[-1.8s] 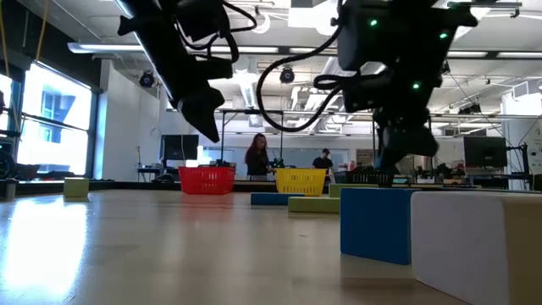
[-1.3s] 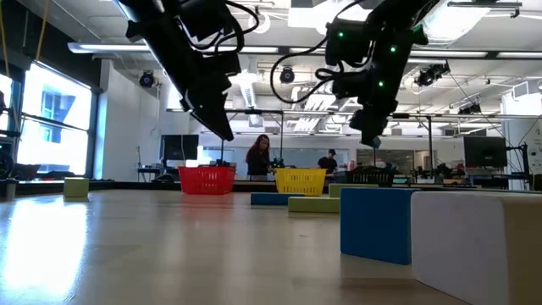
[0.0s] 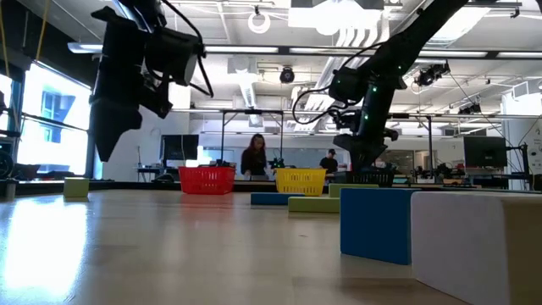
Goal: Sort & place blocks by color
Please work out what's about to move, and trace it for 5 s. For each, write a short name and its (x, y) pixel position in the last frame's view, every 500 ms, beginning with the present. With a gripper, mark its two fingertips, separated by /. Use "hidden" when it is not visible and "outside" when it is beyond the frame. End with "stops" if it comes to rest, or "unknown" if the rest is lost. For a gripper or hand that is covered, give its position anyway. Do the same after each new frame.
green cube: (76, 187) (76, 187) (76, 187) (76, 187) (76, 187) (76, 187) (83, 185) (115, 171) (164, 143) (202, 127) (196, 149)
robot's left gripper: (102, 152)/(102, 158) (90, 149)/(89, 156) (77, 156)/(78, 160) (66, 170)/(68, 174) (75, 172)/(79, 176) (63, 187)/(67, 190) (73, 192)/(75, 194) (126, 171)/(128, 172) (201, 131)/(205, 130) (203, 128)/(208, 126) (198, 157)/(204, 157)
robot's right gripper: (355, 174)/(363, 171) (348, 168)/(357, 166) (351, 164)/(360, 163) (352, 165)/(361, 163) (352, 165)/(361, 163) (352, 165)/(361, 163) (354, 159)/(363, 158) (338, 138)/(346, 140) (332, 128)/(339, 134) (324, 111)/(332, 120) (334, 77)/(335, 94)

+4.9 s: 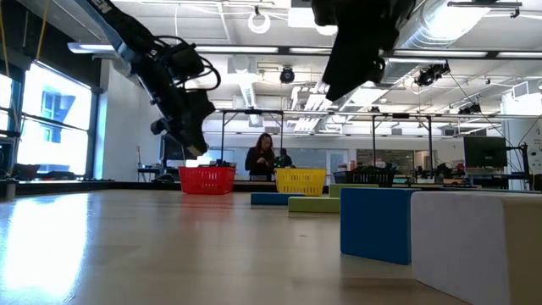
plain wooden cube: (481, 247) (481, 247) (481, 247) (481, 247) (481, 247) (481, 247) (487, 249) (478, 239) (425, 202) (361, 158) (296, 115)
blue cube: (381, 225) (381, 225) (381, 225) (381, 225) (381, 225) (381, 225) (381, 225) (381, 225) (376, 224) (370, 222) (364, 220)
robot's left gripper: (198, 152)/(203, 151) (197, 164)/(206, 163) (195, 155)/(207, 151) (187, 121)/(196, 115) (167, 112)/(172, 103) (165, 110)/(170, 101) (166, 109)/(171, 101) (167, 109)/(171, 102) (167, 109)/(170, 102) stops
robot's right gripper: (326, 84)/(329, 99) (381, 45)/(366, 70) outside/(387, 33) outside outside/(427, 56) outside/(431, 187) outside/(447, 255) outside/(463, 255) (354, 109)/(338, 117) (287, 86)/(287, 87) (293, 118)/(297, 116)

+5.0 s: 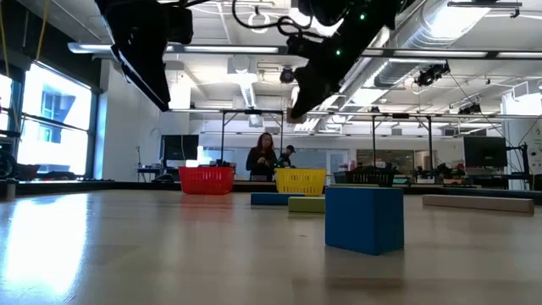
plain wooden cube: (296, 115) (299, 132) (301, 153) (291, 179) hidden hidden hidden hidden hidden hidden hidden
long blue block: hidden hidden hidden hidden hidden hidden hidden (36, 179) (100, 167) (184, 136) (254, 98)
robot's left gripper: (166, 110)/(166, 103) (112, 122)/(106, 113) (70, 117)/(58, 103) (32, 110)/(13, 91) outside outside outside outside (91, 189)/(83, 189) (209, 155)/(208, 151) (263, 120)/(265, 113)
robot's right gripper: (293, 118)/(297, 116) (293, 131)/(299, 131) (295, 159)/(301, 160) (294, 160)/(305, 160) (289, 136)/(300, 139) (284, 113)/(295, 118) (288, 118)/(298, 123) (284, 116)/(290, 123) (278, 91)/(278, 104) (273, 62)/(268, 80) (275, 54)/(268, 74)

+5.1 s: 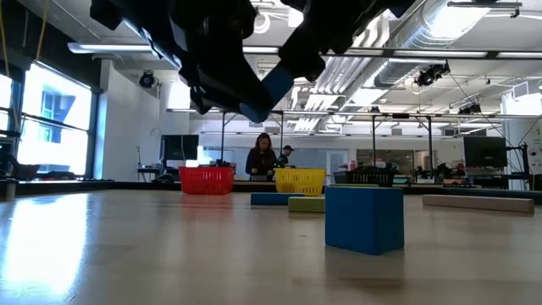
long blue block: (268, 91) (284, 98) (299, 105) (317, 117) (338, 131) (352, 144) (362, 158) (372, 168) hidden hidden hidden
robot's left gripper: (267, 116)/(270, 109) (284, 97)/(288, 88) (284, 105)/(291, 94) (247, 149)/(257, 142) (237, 156)/(243, 151) (205, 147)/(206, 144) (184, 136)/(186, 136) stops
robot's right gripper: (279, 58)/(271, 78) (281, 64)/(274, 80) (280, 83)/(279, 90) (309, 125)/(312, 126) (331, 130)/(337, 127) (346, 143)/(353, 140) (360, 157)/(367, 157) (364, 161)/(375, 162) (365, 161)/(376, 163) (378, 141)/(388, 143) (426, 162)/(431, 162)

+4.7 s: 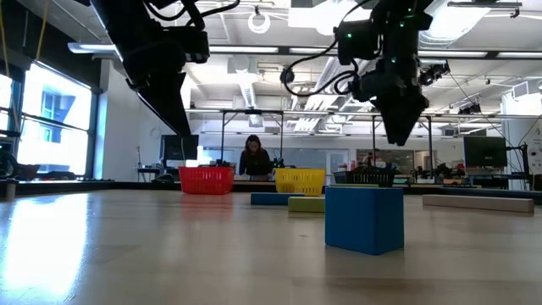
long plain wooden bar: (478, 203) (478, 203) (478, 203) (424, 185) (370, 166) (324, 124) (294, 96) (294, 138) (302, 151) (301, 151) hidden
robot's left gripper: (185, 135)/(187, 136) (186, 135)/(188, 135) (186, 135)/(188, 135) (186, 135)/(188, 136) (185, 135)/(184, 136) (184, 134)/(182, 135) (184, 134)/(182, 135) (184, 135)/(182, 135) (184, 135)/(181, 135) (183, 135)/(181, 136) (179, 134)/(174, 135)
robot's right gripper: (392, 144)/(400, 146) (447, 173)/(452, 171) (500, 199)/(504, 194) (504, 213)/(507, 210) (384, 175)/(389, 178) (304, 119)/(309, 124) (291, 108)/(296, 111) (291, 148)/(297, 151) (299, 162)/(307, 165) stops

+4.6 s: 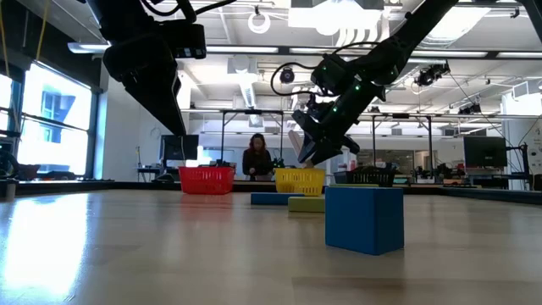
robot's left gripper: (183, 135)/(181, 136) (172, 134)/(166, 135) (113, 140)/(98, 140) (59, 138)/(33, 132) (26, 137)/(0, 126) outside outside outside outside outside outside
robot's right gripper: (299, 162)/(308, 165) (298, 158)/(310, 162) (284, 122)/(295, 129) (278, 110)/(287, 121) (297, 115)/(303, 127) (300, 120)/(306, 128) stops

